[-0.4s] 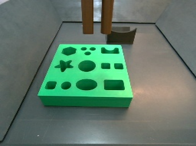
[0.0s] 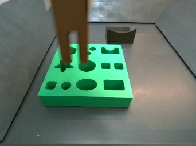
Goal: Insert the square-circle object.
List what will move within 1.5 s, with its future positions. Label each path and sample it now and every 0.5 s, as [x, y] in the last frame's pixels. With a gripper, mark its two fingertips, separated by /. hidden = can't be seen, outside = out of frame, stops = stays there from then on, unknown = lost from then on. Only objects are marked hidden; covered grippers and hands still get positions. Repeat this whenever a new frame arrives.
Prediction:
brown square-circle peg: [72, 22] [41, 47] [46, 57] [48, 64]
robot gripper: [52, 16]/[89, 16] [18, 41]/[58, 42] [25, 50]/[64, 51] [29, 58]/[66, 59]

